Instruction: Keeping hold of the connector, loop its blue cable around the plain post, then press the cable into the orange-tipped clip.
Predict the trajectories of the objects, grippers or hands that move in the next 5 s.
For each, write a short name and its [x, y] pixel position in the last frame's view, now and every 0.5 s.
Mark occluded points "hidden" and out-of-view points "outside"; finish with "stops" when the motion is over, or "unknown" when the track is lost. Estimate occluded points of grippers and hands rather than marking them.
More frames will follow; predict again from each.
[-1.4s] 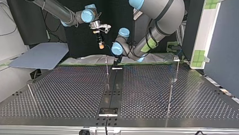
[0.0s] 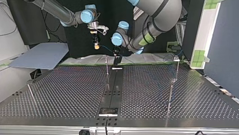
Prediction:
blue cable with connector: [152, 74] [150, 73] [149, 72] [148, 72] [147, 73] [146, 76] [144, 79] [144, 78] [144, 75] [144, 73] [144, 71]
robot's left gripper: [115, 55] [113, 56] [112, 57] [112, 57] [113, 60] [113, 64] [115, 70] [118, 70] [118, 69] [118, 65] [113, 59]
robot's right gripper: [98, 46] [97, 47] [95, 51] [92, 53] [91, 55] [89, 57] [86, 62] [82, 66] stops

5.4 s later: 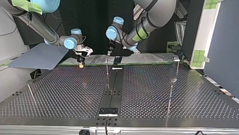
robot's left gripper: [110, 53] [106, 52] [105, 52] [109, 52] [109, 52] [107, 49] [105, 48] [110, 48] [118, 46] [125, 40] [131, 35]

